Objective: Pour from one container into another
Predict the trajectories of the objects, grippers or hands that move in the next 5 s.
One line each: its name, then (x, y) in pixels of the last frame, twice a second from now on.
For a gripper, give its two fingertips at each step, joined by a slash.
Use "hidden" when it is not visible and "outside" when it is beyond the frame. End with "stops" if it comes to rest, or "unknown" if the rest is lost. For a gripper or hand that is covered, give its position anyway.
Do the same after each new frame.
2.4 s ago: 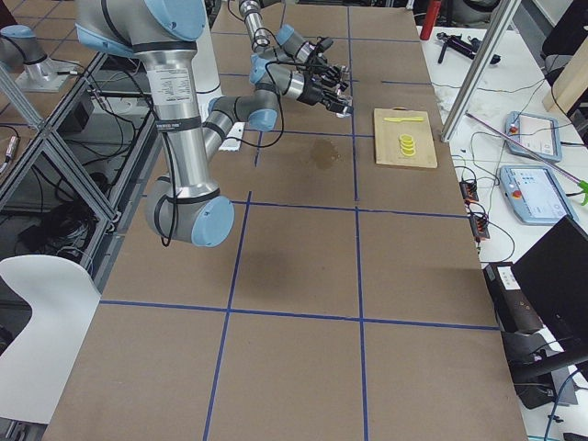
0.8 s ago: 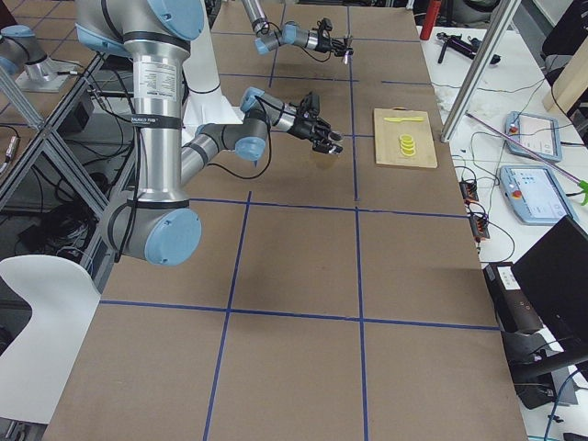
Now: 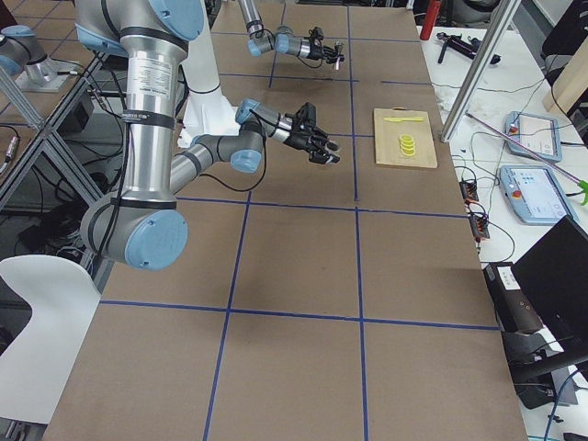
small clear glass cup: (333, 152) (333, 152) (333, 155) (332, 161) (332, 165) (331, 172) (326, 184) (322, 196) (317, 203) (311, 204) (308, 206)
robot's left gripper: (342, 59)/(343, 61) (337, 64)/(338, 66) (336, 65)/(337, 68) (336, 65)/(337, 69) (335, 65)/(336, 70) (332, 62)/(335, 72) (326, 60)/(328, 70) (316, 60)/(317, 70) (306, 56)/(305, 65) (301, 52)/(299, 60) (300, 50)/(298, 58)
robot's right gripper: (338, 150)/(339, 161) (338, 151)/(339, 161) (338, 153)/(339, 163) (338, 160)/(339, 170) (338, 165)/(339, 175) (337, 171)/(338, 181) (336, 180)/(335, 190) (331, 196)/(330, 207) (324, 202)/(324, 212) (317, 202)/(317, 212) (314, 202)/(314, 212)

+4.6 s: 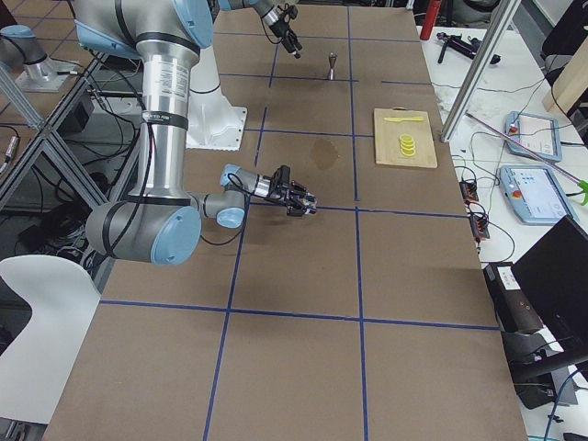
robot's left gripper: (300, 51)/(298, 59) (300, 50)/(298, 57) (301, 48)/(298, 56) (301, 47)/(299, 55) (301, 48)/(299, 55) (301, 48)/(299, 55) (301, 48)/(298, 55) (306, 41)/(302, 49) (315, 31)/(309, 39) (332, 17)/(324, 26) (346, 2)/(337, 11)
robot's right gripper: (316, 202)/(316, 212) (313, 203)/(313, 213) (311, 199)/(311, 216) (309, 197)/(309, 216) (305, 202)/(305, 220) (299, 198)/(299, 218) (283, 196)/(284, 216) (274, 178)/(274, 199) (279, 171)/(280, 194) (292, 174)/(296, 198) (308, 196)/(318, 219)

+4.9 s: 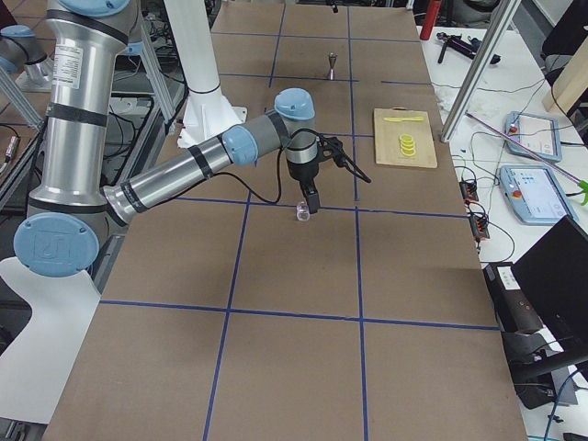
robot's left gripper: (343, 5)/(335, 15) outside/(338, 4) outside outside outside/(333, 0) outside/(330, 2) outside/(331, 0) stops
robot's right gripper: (304, 190)/(313, 212) (310, 216)/(321, 243) (308, 230)/(317, 258) (302, 245)/(308, 275) (301, 250)/(307, 280) (301, 253)/(305, 285) (300, 273)/(301, 306) (304, 276)/(305, 309) (307, 276)/(308, 311) (313, 277)/(312, 312) (317, 285)/(315, 319)

